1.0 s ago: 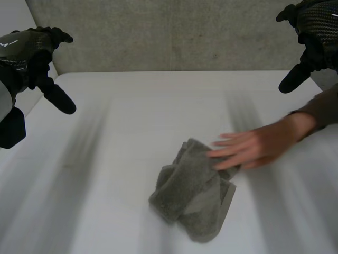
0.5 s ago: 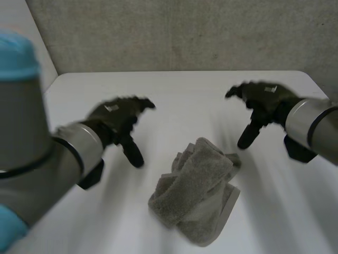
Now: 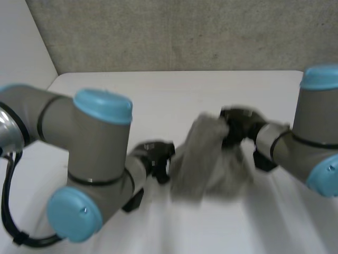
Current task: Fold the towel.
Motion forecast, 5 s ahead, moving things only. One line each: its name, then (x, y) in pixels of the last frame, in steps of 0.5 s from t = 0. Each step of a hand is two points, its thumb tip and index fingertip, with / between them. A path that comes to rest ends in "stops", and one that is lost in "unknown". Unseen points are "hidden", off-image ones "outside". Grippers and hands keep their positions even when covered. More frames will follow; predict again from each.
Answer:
gray towel: (208, 160) (189, 174) (195, 181) (196, 184) (195, 146) (177, 90) (176, 110) (175, 130) (172, 52) (167, 113) (173, 154)
left robot hand: (166, 181)/(173, 151) (129, 176)/(137, 165) (149, 161)/(157, 125) (175, 173)/(202, 146) (147, 121)/(159, 105) (93, 87)/(97, 79) (85, 99)/(89, 90) (76, 111)/(81, 101) outside (79, 154)/(84, 146) (59, 157)/(65, 148)
right robot hand: (226, 145)/(222, 122) (222, 171)/(197, 146) (241, 189)/(218, 146) (247, 199)/(229, 154) (255, 132)/(244, 111) (262, 107)/(252, 90) (264, 108)/(254, 92) (266, 109)/(256, 94) (280, 57)/(271, 40) (252, 141)/(238, 127) (269, 168)/(252, 150)

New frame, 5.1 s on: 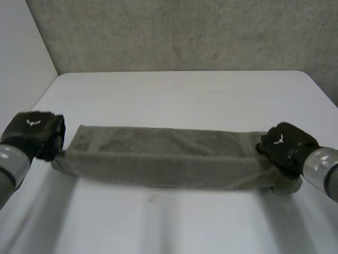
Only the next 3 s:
gray towel: (174, 159) (173, 140) (171, 102) (166, 93) (173, 141) stops
left robot hand: (54, 157)/(61, 149) (85, 112)/(90, 102) (80, 75)/(84, 65) (71, 102)/(77, 96) (57, 151)/(63, 142) (57, 147)/(63, 138) (59, 147)/(66, 137)
right robot hand: (276, 168)/(258, 149) (259, 128)/(248, 108) (258, 88)/(246, 70) (252, 128)/(236, 111) (270, 184)/(247, 154) (271, 159)/(260, 133) (259, 162)/(250, 148)

